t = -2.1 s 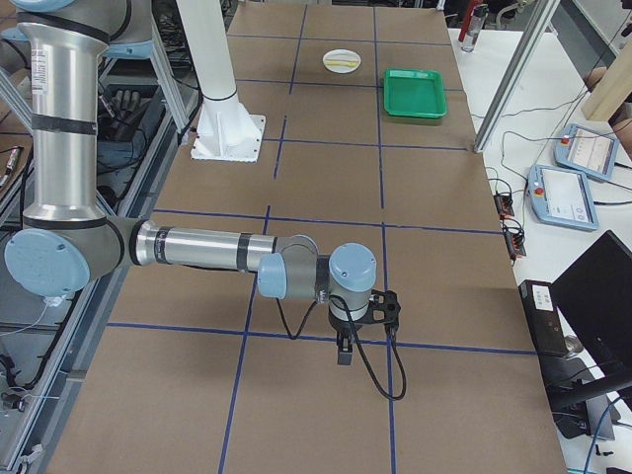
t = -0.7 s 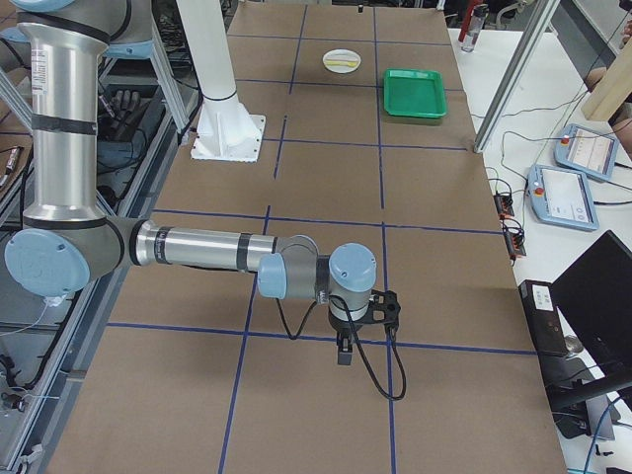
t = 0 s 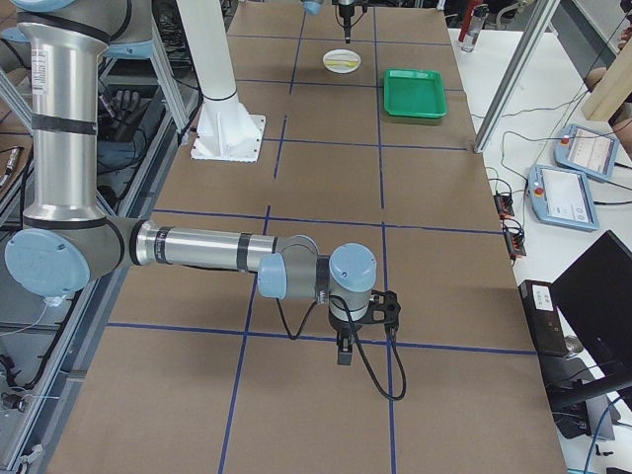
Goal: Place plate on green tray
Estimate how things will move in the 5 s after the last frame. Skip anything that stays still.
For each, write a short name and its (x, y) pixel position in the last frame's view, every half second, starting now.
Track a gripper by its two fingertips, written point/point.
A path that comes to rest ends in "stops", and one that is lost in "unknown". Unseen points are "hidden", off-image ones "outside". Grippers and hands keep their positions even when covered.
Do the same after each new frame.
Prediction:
white plate with yellow utensil: (342, 61) (342, 61) (342, 61) (342, 61) (342, 59) (342, 52) (350, 51) (384, 66) (403, 77) (408, 85) (413, 93)
right gripper: (348, 43)/(348, 39) (346, 48)/(346, 44) (345, 52)/(345, 48) (343, 55)/(343, 51) (343, 51)/(343, 49) (344, 44)/(344, 42) (351, 42)/(350, 40) (379, 57)/(378, 55) (394, 67)/(393, 65) (398, 74)/(397, 72) (402, 79)/(401, 77)

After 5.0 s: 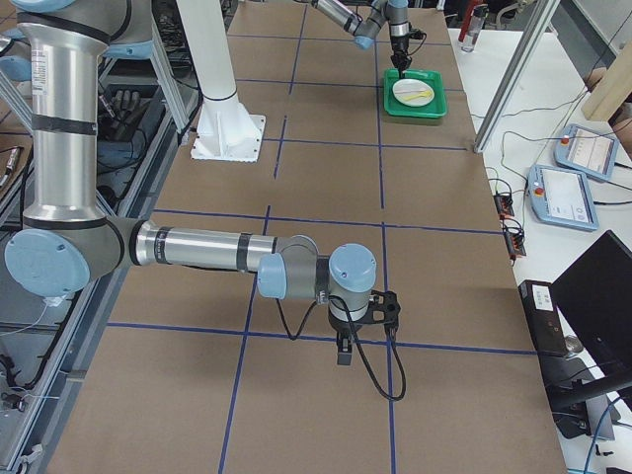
right gripper: (402, 80)/(401, 78) (400, 67)/(398, 64) (398, 54)/(396, 49) (396, 39)/(393, 35) outside outside outside outside outside outside outside

